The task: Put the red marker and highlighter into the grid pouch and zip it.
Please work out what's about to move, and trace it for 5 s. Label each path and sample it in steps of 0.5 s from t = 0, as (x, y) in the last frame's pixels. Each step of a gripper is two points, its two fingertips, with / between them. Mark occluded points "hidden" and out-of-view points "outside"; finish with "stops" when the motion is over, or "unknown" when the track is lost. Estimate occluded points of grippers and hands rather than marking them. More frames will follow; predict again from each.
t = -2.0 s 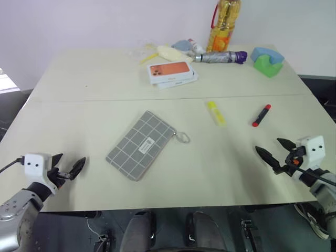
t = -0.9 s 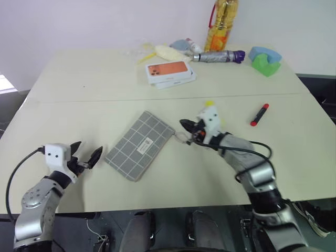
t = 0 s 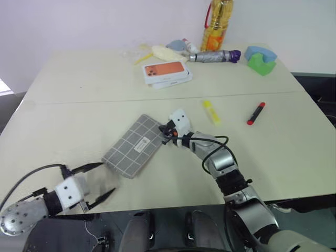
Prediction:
gray grid pouch: (135, 145) (135, 145) (135, 143) (140, 137) (149, 129) (155, 123) (160, 118) (165, 112) (165, 108) (162, 111) (160, 114)
left gripper: (103, 163)/(116, 188) (128, 151)/(134, 178) (135, 155)/(134, 162) (139, 149)/(137, 153) (143, 140)/(142, 145) (147, 133)/(147, 139) (151, 127)/(152, 132) (156, 121)/(158, 125) (156, 117)/(159, 121) (149, 121)/(151, 124) (148, 126)/(151, 130)
right gripper: (159, 129)/(160, 126) (159, 129)/(160, 126) (160, 128)/(161, 126) (165, 125)/(170, 120) (173, 121)/(182, 114) (178, 119)/(184, 115) (165, 127)/(169, 123) (152, 135)/(154, 131) (144, 145)/(151, 133) (197, 124)/(213, 115) (211, 116)/(222, 107)

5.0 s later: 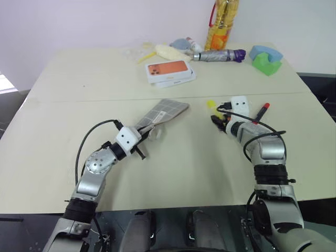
gray grid pouch: (160, 114) (164, 113) (169, 111) (172, 112) (178, 121) (183, 130) (184, 119) (184, 118) (181, 114) stops
yellow highlighter: (216, 112) (212, 112) (207, 112) (204, 114) (199, 122) (193, 129) (194, 116) (196, 114) (191, 111) hidden hidden
red and black marker: (258, 114) (258, 114) (258, 114) (258, 114) (258, 114) (258, 114) (258, 114) (263, 114) (244, 98) (220, 114) (213, 127)
left gripper: (148, 126)/(151, 130) (150, 123)/(153, 128) (152, 119)/(156, 124) (156, 122)/(159, 127) (164, 130)/(165, 135) (171, 138)/(171, 142) (168, 128)/(170, 132) (168, 126)/(171, 130) (163, 123)/(165, 128) stops
right gripper: (211, 116)/(222, 107) (211, 117)/(219, 113) (207, 119)/(214, 112) (205, 123)/(212, 114) (199, 134)/(207, 117) (194, 145)/(202, 120) (248, 120)/(262, 109) (254, 119)/(262, 115) (247, 108)/(253, 104) (227, 124)/(231, 118) (220, 134)/(224, 128)

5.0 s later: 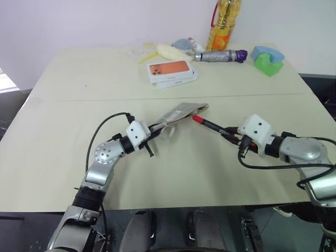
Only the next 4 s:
gray grid pouch: (178, 115) (179, 115) (183, 119) (189, 130) (192, 112) (193, 105) (186, 114) (177, 125) (170, 133)
yellow highlighter: hidden hidden hidden hidden (205, 109) (204, 100) hidden hidden hidden
red and black marker: (213, 127) (217, 123) (211, 127) (193, 135) (194, 113) (193, 106) hidden hidden hidden
left gripper: (161, 123)/(164, 128) (162, 123)/(164, 128) (165, 126)/(167, 131) (178, 137)/(177, 142) (172, 120)/(175, 124) (173, 113)/(176, 117) (160, 120)/(166, 129) (144, 129)/(154, 143) (125, 138)/(139, 150)
right gripper: (220, 134)/(224, 128) (225, 132)/(228, 125) (218, 133)/(222, 127) (198, 138)/(201, 132) (195, 133)/(210, 108) (169, 129)/(179, 118) (190, 135)/(199, 127) (213, 146)/(225, 134) (234, 152)/(249, 140)

